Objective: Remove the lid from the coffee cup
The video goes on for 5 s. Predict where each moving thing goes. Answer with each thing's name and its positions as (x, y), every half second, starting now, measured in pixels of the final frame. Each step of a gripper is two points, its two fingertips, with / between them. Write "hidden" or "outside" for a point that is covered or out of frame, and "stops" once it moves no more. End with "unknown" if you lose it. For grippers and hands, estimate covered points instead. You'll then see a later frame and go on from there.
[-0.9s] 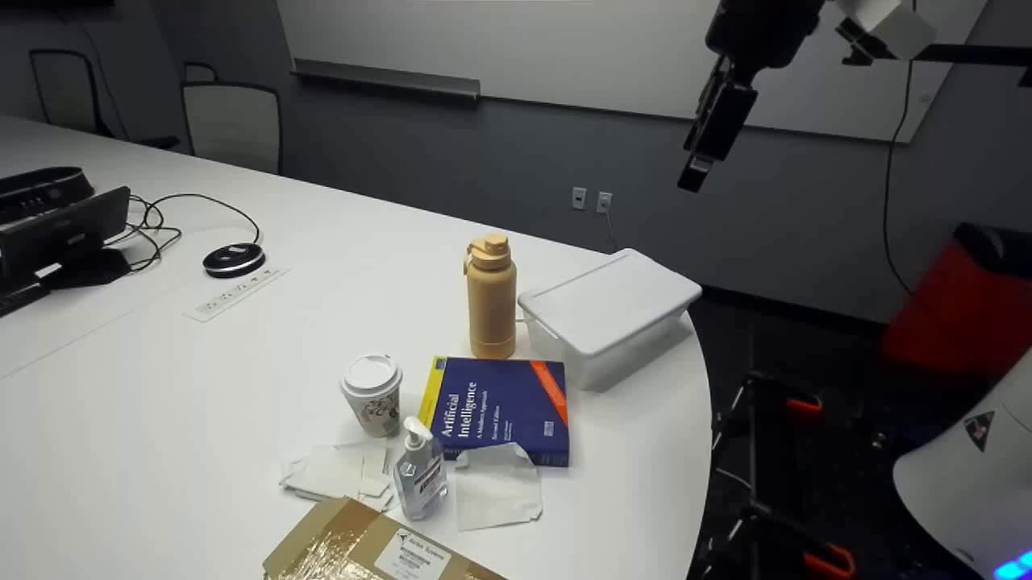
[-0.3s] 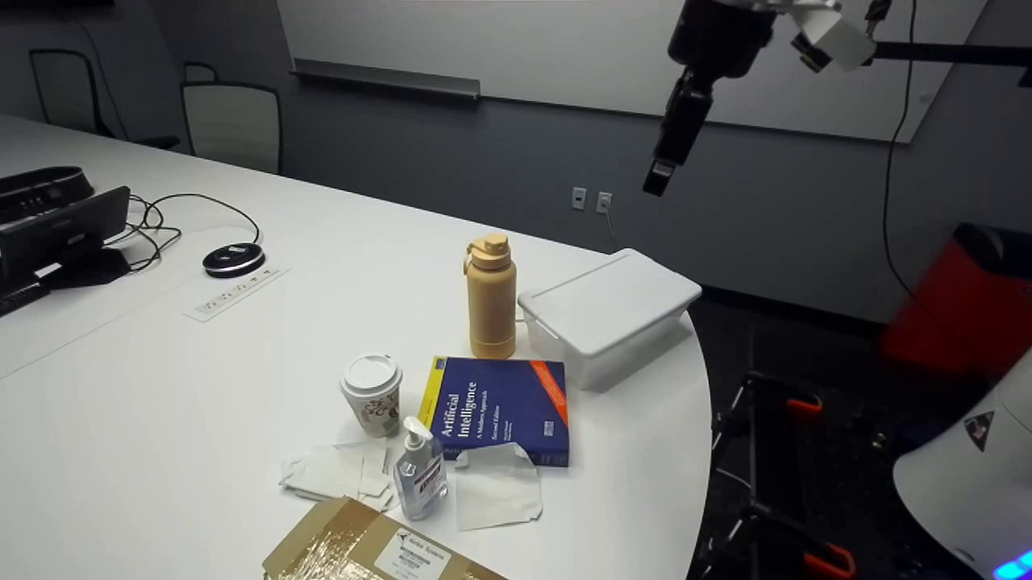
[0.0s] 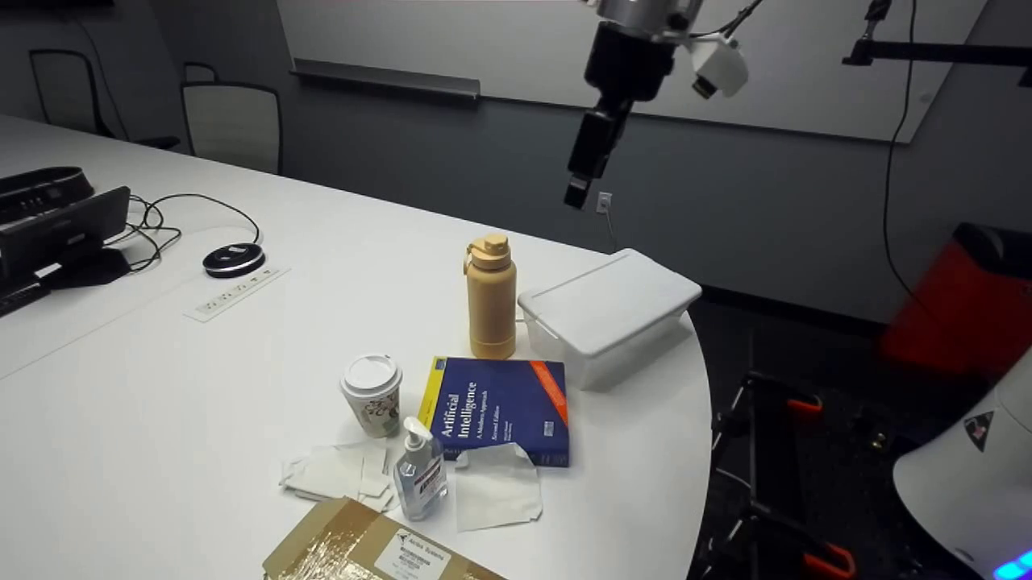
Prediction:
gripper: (588, 176)/(570, 204) (481, 222)/(450, 250) (433, 282)/(396, 311) (425, 305)/(386, 332) (433, 326)/(393, 351) (428, 338)/(388, 362) (429, 344)/(389, 368) (427, 344)/(387, 368) (422, 341)/(381, 364) (417, 339)/(378, 361) (402, 348)/(386, 357)

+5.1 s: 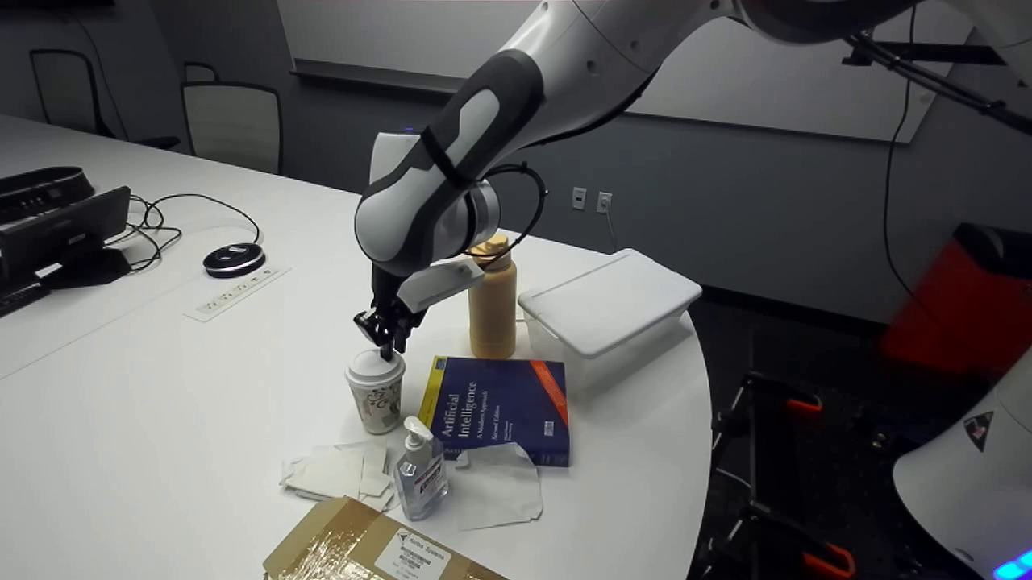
white plastic cup lid: (376, 367) (370, 365) (358, 354) (352, 340) (353, 330) (358, 325) (356, 344) (360, 356) hidden hidden hidden
gripper: (400, 349)/(387, 356) (390, 351)/(387, 353) (377, 340)/(374, 341) (369, 330)/(365, 332) (370, 305)/(367, 306) (376, 311)/(372, 312) (374, 332)/(369, 333) (381, 346)/(377, 346) (396, 352)/(385, 352) (392, 340)/(353, 341) (355, 315)/(298, 325)

